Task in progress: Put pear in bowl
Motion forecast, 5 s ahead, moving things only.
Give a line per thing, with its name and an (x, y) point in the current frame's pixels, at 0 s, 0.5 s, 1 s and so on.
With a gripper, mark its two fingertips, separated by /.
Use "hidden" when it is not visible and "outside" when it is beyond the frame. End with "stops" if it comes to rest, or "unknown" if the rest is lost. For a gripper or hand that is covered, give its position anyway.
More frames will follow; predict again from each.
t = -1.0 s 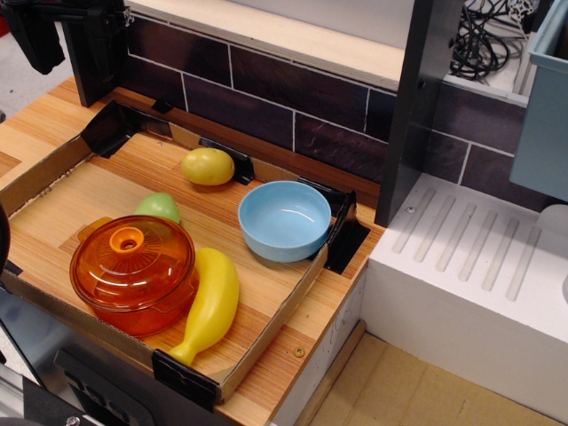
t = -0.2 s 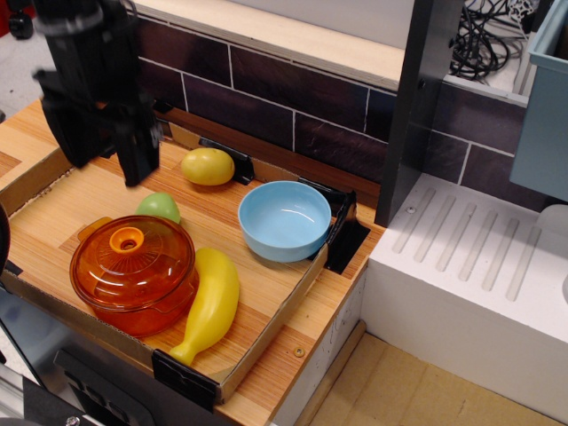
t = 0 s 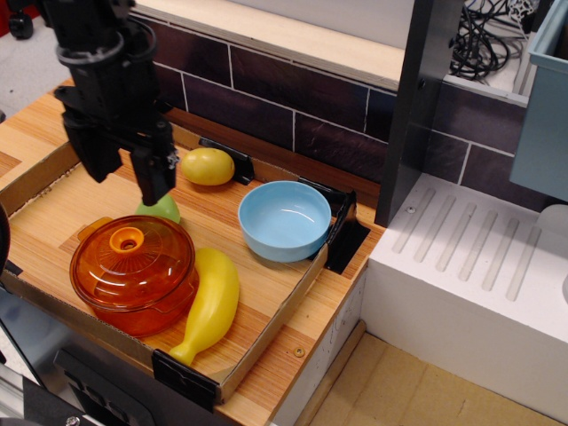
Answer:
green toy pear: (157, 212) (157, 212) (154, 213) (149, 212) (150, 202) (176, 181) (217, 164) (264, 164) (284, 230) stops
black robot gripper: (103, 178)/(154, 201) (109, 173)/(160, 196) (122, 213)/(174, 230) (124, 220)/(172, 231) (129, 210)/(172, 223) (153, 190)/(201, 205) (193, 174)/(243, 187) (236, 164)/(291, 175) (238, 170)/(304, 181) (125, 110)/(196, 121) (57, 74)/(131, 85)

